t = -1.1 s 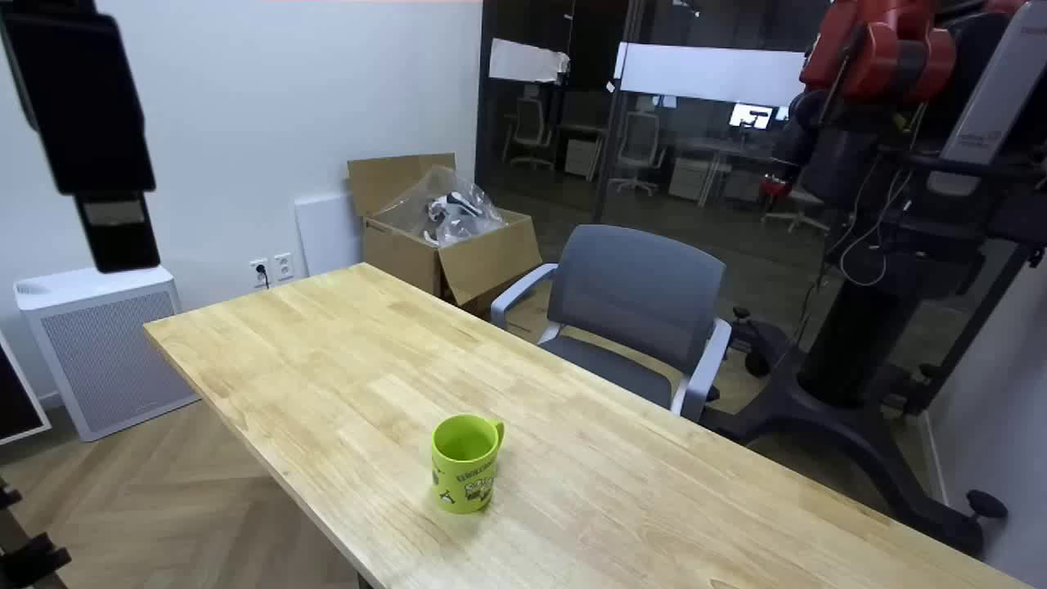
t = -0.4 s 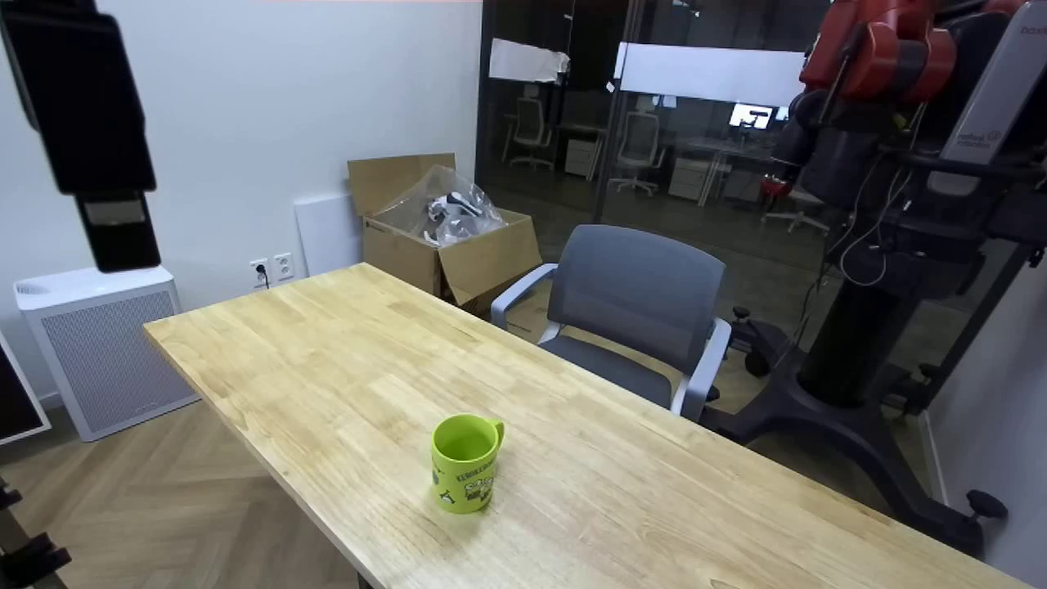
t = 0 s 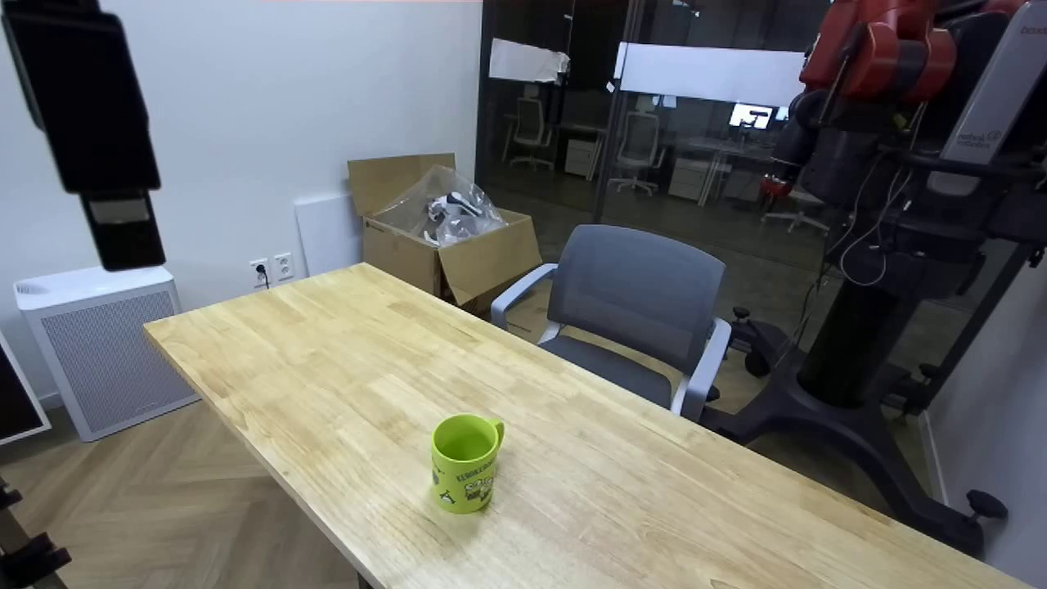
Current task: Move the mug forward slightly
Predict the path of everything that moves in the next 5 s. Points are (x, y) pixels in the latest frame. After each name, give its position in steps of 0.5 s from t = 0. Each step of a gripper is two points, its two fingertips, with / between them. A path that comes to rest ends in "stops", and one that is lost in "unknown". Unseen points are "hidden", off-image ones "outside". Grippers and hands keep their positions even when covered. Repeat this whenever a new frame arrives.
gripper: (140, 257)/(117, 191) (373, 256)/(326, 203) (437, 397)/(382, 349) (454, 411)/(397, 367) (498, 426)/(439, 384) (521, 473)/(463, 432) (524, 476)/(465, 442) (526, 471)/(468, 440) (513, 480)/(464, 454) (495, 478)/(474, 467) (487, 473)/(481, 470)

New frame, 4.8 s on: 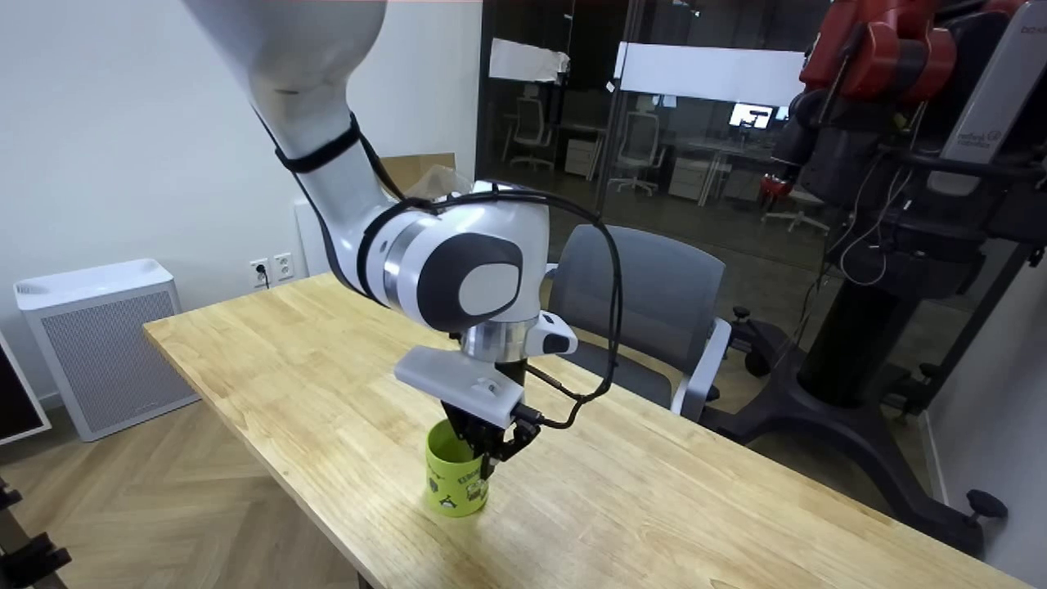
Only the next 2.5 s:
green mug: (458, 468) (458, 468) (504, 447) (550, 453) (556, 451) (560, 449)
gripper: (487, 473)/(481, 470) (487, 473)/(481, 470) (523, 459)/(519, 455) (568, 469)/(565, 463) stops

